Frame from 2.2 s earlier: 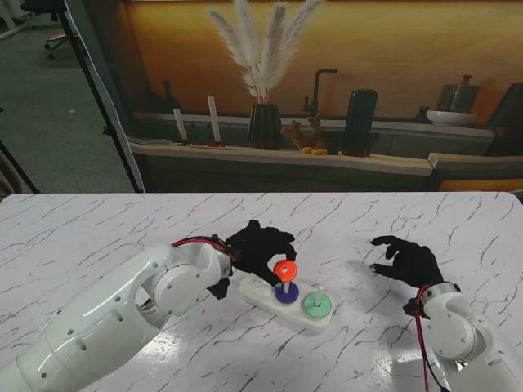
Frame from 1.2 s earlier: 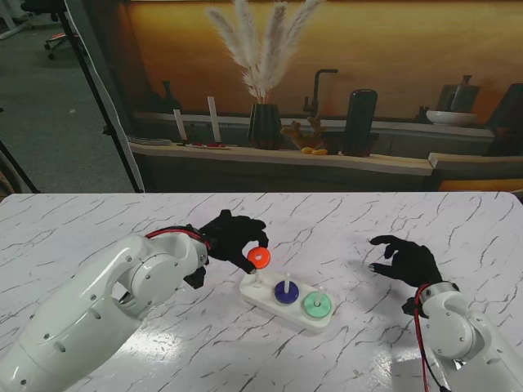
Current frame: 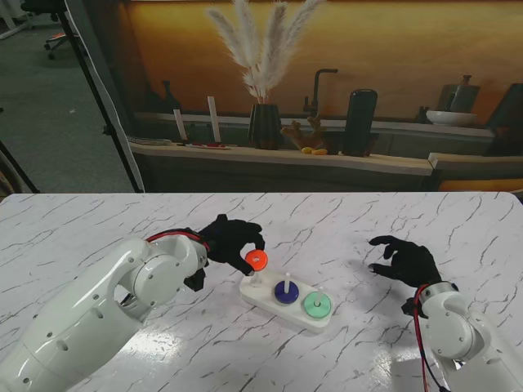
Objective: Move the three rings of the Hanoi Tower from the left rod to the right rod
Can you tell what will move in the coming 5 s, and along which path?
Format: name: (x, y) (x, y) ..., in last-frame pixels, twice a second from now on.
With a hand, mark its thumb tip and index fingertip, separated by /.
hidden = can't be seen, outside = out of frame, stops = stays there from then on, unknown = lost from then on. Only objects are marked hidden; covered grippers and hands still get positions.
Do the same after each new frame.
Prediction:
orange ring: (256, 260) (256, 264) (256, 268) (256, 273) (256, 278) stops
left hand: (251, 273)/(260, 248) (251, 277)/(259, 252) (253, 280)/(260, 255) (252, 284)/(259, 260) (249, 287)/(255, 265) (247, 289)/(251, 268) (237, 283)/(244, 252) (221, 278)/(226, 247) (208, 275)/(210, 245) (202, 274)/(202, 244) (200, 273)/(201, 244)
right hand: (369, 266)/(369, 242) (369, 267)/(370, 242) (370, 267)/(370, 242) (369, 267)/(369, 241) (368, 266)/(367, 241) (368, 266)/(366, 242) (353, 269)/(347, 242) (331, 264)/(322, 236) (311, 268)/(298, 237) (295, 282)/(279, 248) (295, 300)/(275, 265)

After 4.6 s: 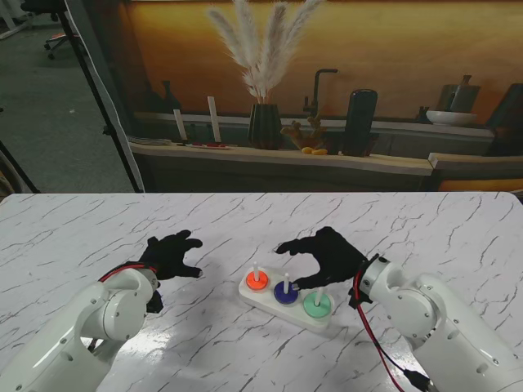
right hand: (293, 285)/(275, 251) (295, 303)/(275, 268) (293, 309)/(271, 273) (292, 306)/(273, 269) (291, 308)/(274, 273) (291, 305)/(273, 269) (291, 303)/(274, 270) (289, 301)/(272, 275) stops

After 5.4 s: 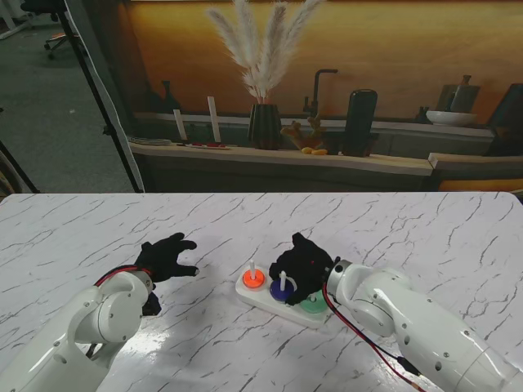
dark blue ring: (282, 290) (283, 288) (283, 287) (284, 282) (285, 274) (288, 272) (299, 279) (310, 285) (316, 291) stops
left hand: (197, 271)/(195, 246) (198, 272)/(196, 247) (199, 272)/(197, 247) (199, 272)/(197, 247) (200, 272)/(198, 247) (201, 271)/(199, 247) (205, 272)/(203, 247) (209, 272)/(208, 247) (213, 273)/(213, 248) stops
right hand: (287, 302)/(272, 277) (289, 300)/(274, 275) (291, 298)/(275, 274) (293, 292)/(276, 269) (294, 284)/(278, 261) (296, 283)/(280, 258) (308, 289)/(291, 265) (320, 296)/(302, 271) (327, 301)/(308, 277) stops

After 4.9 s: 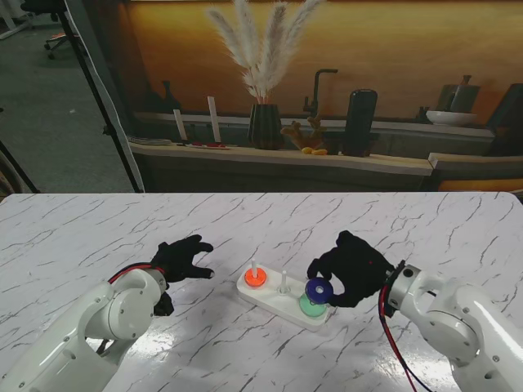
dark blue ring: (319, 291) (319, 288) (318, 286) (315, 292) (315, 295) (314, 300) stops
left hand: (212, 274)/(212, 249) (212, 275)/(211, 250) (211, 275)/(210, 250) (209, 274)/(208, 249) (208, 274)/(208, 249) (212, 274)/(211, 248) (224, 274)/(225, 246) (241, 281)/(243, 250) (250, 287)/(253, 255) (253, 292)/(259, 259) (255, 292)/(261, 261)
right hand: (328, 301)/(311, 277) (328, 296)/(312, 274) (327, 294)/(311, 272) (326, 293)/(311, 277) (332, 300)/(318, 279) (343, 281)/(332, 252) (356, 261)/(354, 232) (364, 250)/(366, 223) (366, 248)/(370, 221) stops

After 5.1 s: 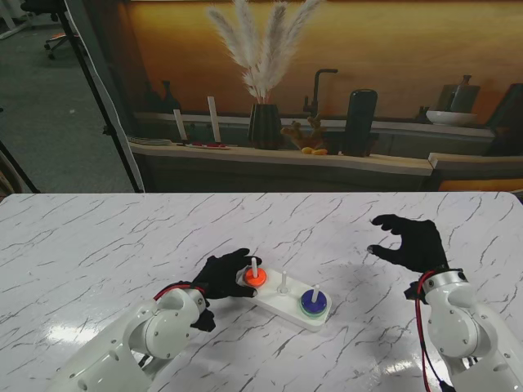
orange ring: (255, 277) (255, 277) (253, 277) (253, 274) (252, 268) (252, 261) (259, 256) (276, 258) (298, 269) (313, 281) (315, 285)
left hand: (255, 292)/(261, 261) (255, 292)/(260, 264) (254, 291)/(257, 265) (253, 288)/(257, 262) (251, 282)/(256, 255) (251, 275)/(256, 248) (257, 271)/(263, 243) (275, 273)/(281, 244) (296, 284)/(305, 256) (310, 296)/(320, 267) (312, 300)/(323, 272)
right hand: (368, 249)/(372, 222) (368, 249)/(372, 223) (367, 250)/(371, 223) (366, 251)/(370, 225) (365, 253)/(368, 227) (362, 256)/(365, 231) (361, 255)/(365, 230) (363, 254)/(367, 230) (367, 255)/(370, 230) (369, 253)/(373, 229) (371, 253)/(375, 229)

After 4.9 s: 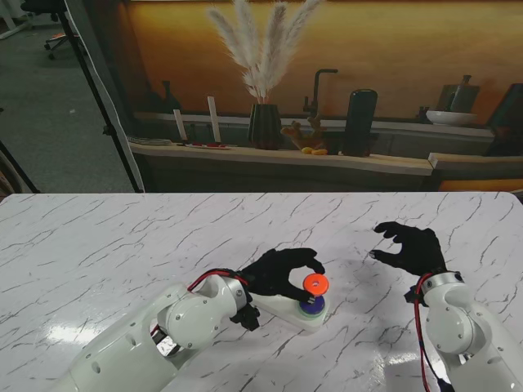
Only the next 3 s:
orange ring: (315, 284) (315, 287) (315, 288) (315, 290) (311, 300) stops
left hand: (312, 300)/(323, 271) (312, 301)/(322, 274) (312, 302)/(322, 275) (311, 304)/(322, 277) (305, 306)/(320, 268) (266, 270)/(275, 230) (220, 234)/(216, 207)
right hand: (370, 253)/(374, 229) (373, 253)/(378, 229) (377, 252)/(382, 229) (378, 252)/(383, 228) (378, 251)/(384, 229) (378, 248)/(384, 225) (365, 250)/(369, 225)

